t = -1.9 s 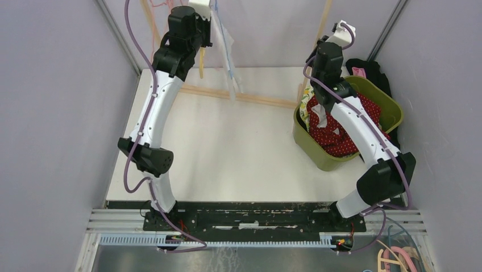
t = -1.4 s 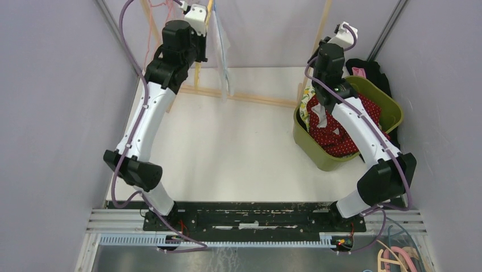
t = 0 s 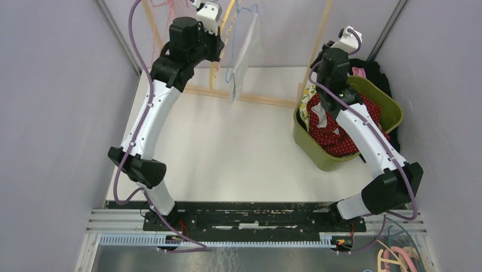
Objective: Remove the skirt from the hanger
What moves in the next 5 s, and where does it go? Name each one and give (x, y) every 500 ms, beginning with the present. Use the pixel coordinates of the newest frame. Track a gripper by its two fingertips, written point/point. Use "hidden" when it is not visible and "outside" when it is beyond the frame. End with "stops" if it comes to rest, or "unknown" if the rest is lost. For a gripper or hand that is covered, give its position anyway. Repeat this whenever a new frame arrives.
white skirt: (245, 57) (252, 61) (244, 58) (249, 54) (251, 53) (251, 56) (253, 54) (250, 55) (255, 59) (247, 57) (253, 58)
blue wire hanger: (239, 36) (246, 37) (241, 35) (244, 35) (246, 35) (247, 37) (250, 37) (250, 39) (255, 42) (249, 41) (254, 39)
yellow plastic hanger: (221, 42) (227, 42) (218, 42) (214, 35) (213, 26) (214, 22) (218, 28) (222, 36) (224, 37) (218, 31) (221, 29)
pink wire hangers: (166, 27) (167, 29) (166, 29) (165, 27) (173, 26) (188, 28) stops
robot's left gripper: (222, 44)/(224, 45) (231, 47)/(232, 47) (217, 49)/(218, 49) (213, 33)/(215, 33) (216, 15)/(218, 15) (218, 12)/(219, 13) (219, 27)/(220, 27) (220, 34)/(221, 35) (223, 38)/(224, 38) (218, 24)/(220, 24) (222, 24)/(223, 24)
robot's right gripper: (322, 53)/(324, 53) (322, 52)/(324, 53) (321, 52)/(323, 53) (321, 52)/(323, 53) (321, 51)/(322, 52) (324, 48)/(326, 49) (323, 48)/(325, 49) (317, 49)/(319, 49) (291, 49)/(294, 49) (288, 41)/(290, 41) (278, 43)/(280, 43)

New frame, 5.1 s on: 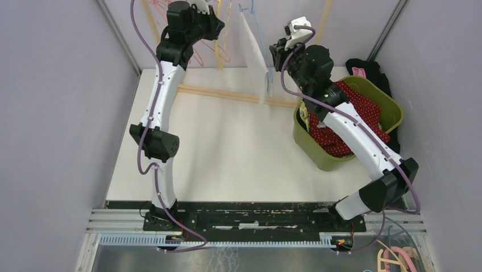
white skirt: (255, 57) (245, 59) (242, 38) (248, 65) (253, 55) (248, 61) (250, 60) (245, 64) (236, 84) (236, 81) (238, 77)
blue wire hanger: (256, 39) (250, 38) (246, 21) (249, 38) (250, 35) (247, 34) (247, 36) (242, 42) (234, 53) stops
yellow plastic hanger: (222, 29) (210, 35) (208, 37) (207, 38) (204, 39) (203, 40) (203, 41) (199, 42) (200, 45) (201, 44) (204, 42)
pink wire hangers: (186, 29) (185, 32) (178, 32) (177, 32) (176, 32) (177, 33) stops
wooden clothes rack: (236, 54) (236, 54) (236, 54) (236, 54) (236, 54) (236, 54) (236, 58) (234, 63) (231, 67) stops
robot's left gripper: (222, 24)/(223, 24) (211, 28)/(212, 28) (209, 35)/(210, 35) (208, 35)/(210, 35) (206, 37)/(208, 37) (205, 42)/(207, 42) (204, 46)/(205, 47) (200, 45)/(201, 45) (201, 51)/(202, 52) (190, 54)/(192, 55) (208, 46)/(210, 47)
robot's right gripper: (272, 45)/(274, 45) (270, 52)/(270, 52) (272, 59)/(272, 59) (271, 61)/(271, 61) (269, 83)/(269, 83) (261, 90)/(261, 90) (259, 98)/(259, 98) (256, 107)/(256, 107) (253, 104)/(253, 104) (256, 95)/(256, 95) (258, 87)/(258, 87)

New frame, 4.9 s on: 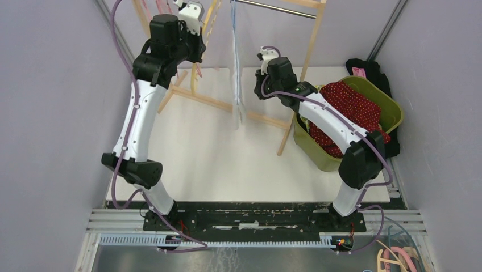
blue wire hanger: (236, 53) (236, 49) (236, 45) (234, 46) (237, 43) (238, 41) (240, 41) (240, 40) (239, 40) (237, 43) (235, 45)
yellow plastic hanger: (202, 44) (208, 37) (208, 32) (208, 35) (210, 34) (211, 30) (211, 29) (210, 29) (209, 31) (210, 31) (214, 28)
pink wire hangers: (173, 36) (179, 33) (179, 30) (177, 33) (178, 31) (179, 28) (179, 27) (179, 28) (179, 29) (177, 29) (174, 28)
robot's left gripper: (203, 47)/(205, 47) (210, 33)/(212, 34) (211, 23)/(212, 23) (211, 31)/(212, 31) (211, 31)/(212, 31) (214, 20)/(216, 21) (214, 20)/(216, 21) (213, 19)/(215, 20) (210, 25)/(211, 26) (214, 25)/(215, 26) (218, 22)/(219, 22)
robot's right gripper: (256, 91)/(256, 90) (259, 87)/(259, 86) (260, 86)/(261, 86) (261, 86)/(261, 86) (262, 89)/(263, 89) (266, 87)/(266, 87) (266, 89)/(267, 89) (267, 90)/(267, 90) (268, 91)/(268, 90) (270, 90)/(271, 89) (274, 88)/(275, 88)

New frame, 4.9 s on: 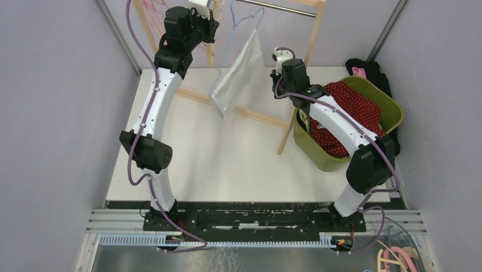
white skirt: (237, 75) (243, 67) (240, 74) (242, 71) (240, 72) (240, 71) (238, 72) (237, 74) (238, 70) (236, 70) (235, 72)
yellow plastic hanger: (214, 29) (215, 28) (210, 38) (204, 45) (212, 43) (215, 47) (212, 45) (210, 41) (206, 38) (202, 34) (213, 32)
pink wire hangers: (175, 29) (170, 27) (162, 30) (167, 33) (169, 35) (163, 35) (163, 33) stops
robot's left gripper: (217, 23)/(219, 23) (218, 20)/(222, 21) (213, 17)/(225, 21) (197, 12)/(212, 18) (191, 27)/(205, 33) (215, 45)/(223, 50) (249, 46)/(257, 50) (240, 42)/(249, 46) (241, 36)/(252, 40) (232, 30)/(243, 33) (222, 26)/(234, 31)

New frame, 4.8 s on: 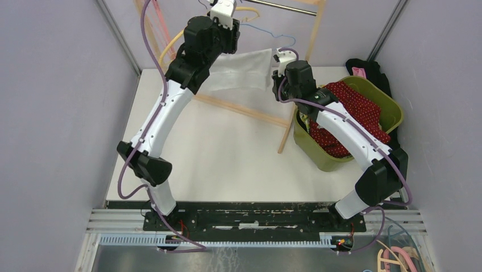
white skirt: (233, 72) (239, 73) (229, 73) (223, 67) (230, 74) stops
blue wire hanger: (240, 38) (243, 38) (231, 41) (230, 36) (236, 37) (233, 35) (235, 39) (232, 36) stops
yellow plastic hanger: (206, 32) (224, 32) (207, 35) (210, 33) (213, 31) (208, 30) (210, 31) (210, 30) (216, 31) stops
robot's left gripper: (228, 29)/(240, 33) (222, 25)/(235, 30) (226, 33)/(242, 41) (225, 36)/(238, 42) (240, 47)/(240, 47) (223, 51)/(233, 66) (221, 46)/(234, 59) (216, 43)/(229, 57) (206, 37)/(224, 54) (208, 30)/(226, 46) (217, 26)/(234, 41)

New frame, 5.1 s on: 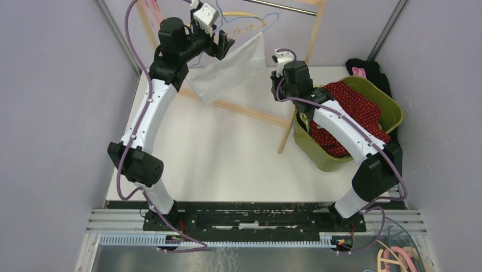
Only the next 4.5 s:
white skirt: (228, 71) (233, 72) (233, 64) (237, 55) (242, 50) (248, 51) (237, 67) (224, 96) (218, 104) (218, 101)
blue wire hanger: (230, 36) (230, 39) (231, 34) (230, 30) (232, 27) (237, 29) (232, 43) (225, 66) (223, 71) (222, 69)
yellow plastic hanger: (217, 32) (211, 30) (206, 29) (206, 28) (208, 27) (212, 26) (209, 29) stops
robot's left gripper: (218, 28)/(234, 41) (228, 33)/(228, 33) (229, 26)/(229, 26) (227, 30)/(227, 30) (233, 17)/(233, 17) (233, 21)/(233, 21) (223, 34)/(223, 34) (222, 62)/(222, 62) (222, 66)/(222, 66) (221, 66)/(221, 66)
robot's right gripper: (273, 90)/(274, 89) (273, 90)/(274, 89) (273, 91)/(274, 90) (273, 94)/(275, 93) (274, 96)/(275, 95) (274, 98)/(276, 97) (267, 97)/(272, 95) (260, 85)/(266, 82) (246, 81)/(250, 79) (246, 78)/(246, 78)

